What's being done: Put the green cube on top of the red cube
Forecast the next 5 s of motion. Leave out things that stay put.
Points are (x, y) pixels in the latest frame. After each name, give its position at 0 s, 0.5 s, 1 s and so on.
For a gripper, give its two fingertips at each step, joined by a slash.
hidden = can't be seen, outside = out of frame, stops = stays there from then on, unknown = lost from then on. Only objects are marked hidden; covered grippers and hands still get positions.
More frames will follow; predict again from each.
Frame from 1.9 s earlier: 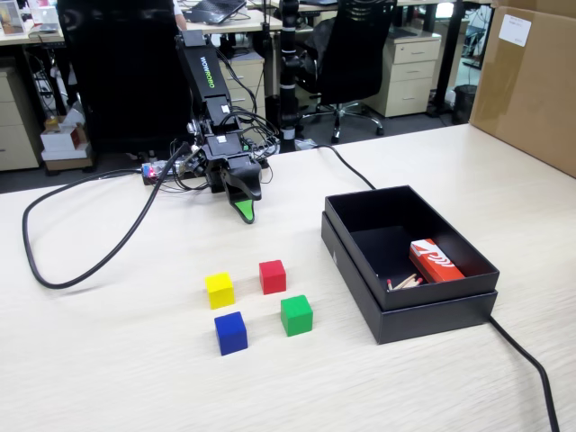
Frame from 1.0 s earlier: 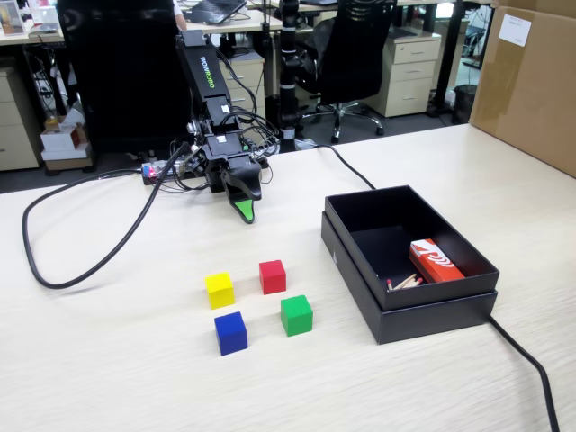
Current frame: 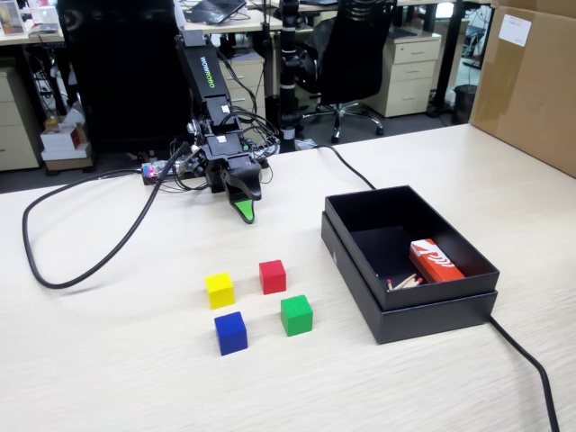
green cube: (296, 315) (296, 315) (296, 315) (296, 315) (296, 315) (296, 315) (296, 315) (296, 315) (295, 313) (289, 298) (277, 260)
black robot gripper: (250, 221)/(257, 198) (250, 222)/(256, 199) (247, 217)/(255, 199) (251, 205)/(260, 193) (270, 220)/(282, 211) (294, 277)/(311, 280) (298, 302)/(312, 312) (296, 310)/(311, 323) (296, 309)/(310, 323) (292, 299)/(303, 313) (279, 261)/(290, 274)

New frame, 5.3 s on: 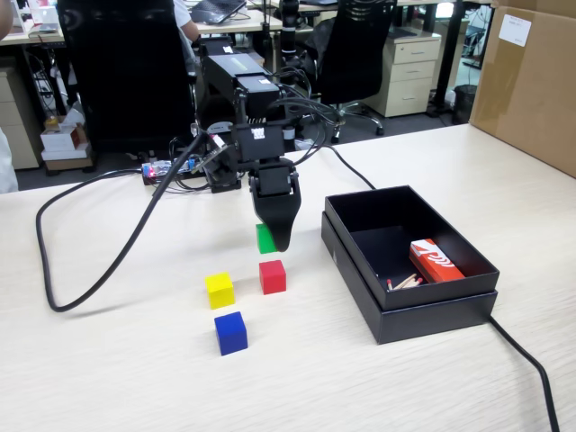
green cube: (270, 237) (270, 238) (269, 244) (268, 249) (269, 254) stops
black robot gripper: (272, 238)/(282, 250) (272, 239)/(281, 251) (270, 245)/(279, 257) (269, 250)/(279, 262) (270, 251)/(281, 265) (268, 247)/(279, 259) (260, 236)/(271, 240) (253, 224)/(262, 221) (247, 221)/(255, 206) (244, 224)/(250, 200) (244, 224)/(249, 200)

